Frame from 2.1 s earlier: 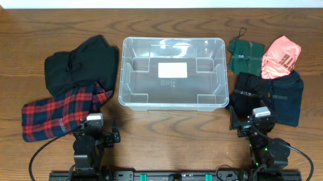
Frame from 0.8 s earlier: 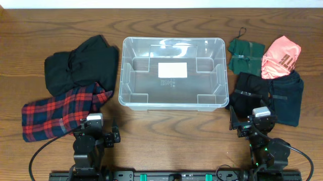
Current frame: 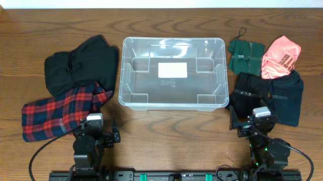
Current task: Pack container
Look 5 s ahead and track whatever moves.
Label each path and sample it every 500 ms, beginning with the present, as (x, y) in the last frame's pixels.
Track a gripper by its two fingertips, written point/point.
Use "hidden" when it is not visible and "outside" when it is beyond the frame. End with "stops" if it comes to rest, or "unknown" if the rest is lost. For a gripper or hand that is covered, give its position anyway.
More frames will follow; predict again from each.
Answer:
small black taped garment: (248, 95) (248, 95) (248, 95) (248, 95) (247, 95) (247, 95) (248, 59) (198, 61) (148, 62) (151, 66) (152, 69)
right gripper: (231, 107)/(265, 101) (229, 107)/(262, 100) (230, 97)/(252, 84) (239, 96)/(255, 86) (248, 95)/(258, 87) (257, 95)/(260, 88) (255, 64)/(257, 59) (203, 62)/(205, 57) (150, 60)/(152, 55) (199, 55)/(200, 45) (250, 81)/(248, 64)

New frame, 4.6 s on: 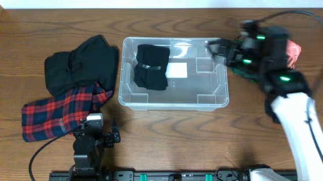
navy taped garment: (285, 98) (285, 98) (284, 97) (274, 87) (231, 55) (185, 63) (178, 73) stops
right gripper: (209, 54)/(209, 43) (260, 88)/(257, 69) (299, 112)/(295, 92) (283, 94)/(285, 90) (239, 62)/(240, 57) (190, 66)/(192, 61) (196, 66)/(198, 57) (250, 73)/(246, 58) (304, 86)/(293, 66) (289, 81)/(281, 66) (283, 77)/(279, 71)

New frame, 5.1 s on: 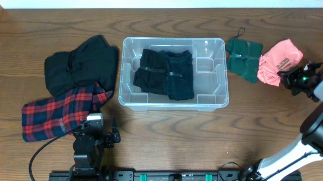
pink printed shirt: (279, 62) (259, 46) (194, 61) (198, 70) (201, 76) stops
green taped garment: (244, 60) (244, 60) hidden hidden (244, 60) (243, 60) (241, 60) (222, 57) (191, 59) (143, 81) (148, 83)
right gripper: (281, 77)/(278, 73) (264, 57)/(262, 52) (198, 65)/(195, 61) (229, 66)/(225, 55) (256, 67)/(251, 51) (260, 70)/(255, 60) (249, 68)/(247, 64) (228, 63)/(226, 59) (196, 62)/(195, 58) (147, 83)/(145, 78) (164, 83)/(162, 73)

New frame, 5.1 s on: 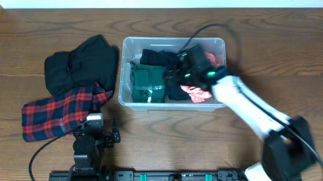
red and navy plaid shirt: (65, 112) (65, 112) (65, 112) (65, 112) (65, 112) (65, 112) (65, 112) (69, 111) (58, 99) (72, 74) (137, 55)
left gripper: (115, 119)/(76, 120) (114, 117)/(75, 119) (107, 109)/(62, 112) (92, 110)/(50, 109) (66, 122)/(39, 112) (40, 135)/(28, 114) (32, 137)/(26, 114) (39, 128)/(35, 115) (40, 109)/(38, 103) (60, 82)/(57, 76) (122, 59)/(118, 51)
right gripper: (168, 82)/(166, 71) (262, 73)/(263, 56) (267, 80)/(270, 64) (270, 83)/(275, 68) stops

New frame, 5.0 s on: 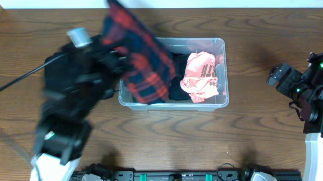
red and navy plaid shirt: (140, 55) (193, 55) (182, 73) (172, 75) (169, 75) stops
large black garment: (83, 68) (83, 68) (83, 68) (83, 68) (83, 68) (83, 68) (85, 67) (75, 76) (109, 42) (181, 55) (193, 55)
left gripper: (127, 58)/(123, 50) (188, 56)/(178, 48) (191, 69)/(163, 52) (134, 68)/(97, 58) (65, 94)/(54, 71) (52, 100)/(51, 78) (60, 85)/(59, 79) (52, 73)/(50, 68) (84, 50)/(80, 44) (165, 45)/(161, 38) (193, 54)/(182, 44)

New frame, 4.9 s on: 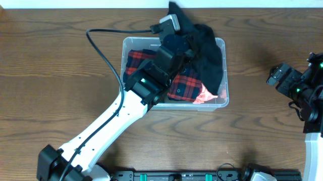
large black garment: (196, 50) (185, 66) (183, 67) stops
left gripper: (196, 46)/(191, 40) (185, 76)/(157, 53) (178, 73)/(156, 55) (171, 70)/(154, 56) (167, 64)/(140, 52) (112, 87)/(64, 87) (92, 110)/(38, 116) (80, 102)/(35, 121) (83, 105)/(47, 128) (90, 109)/(59, 130) (92, 104)/(62, 126)

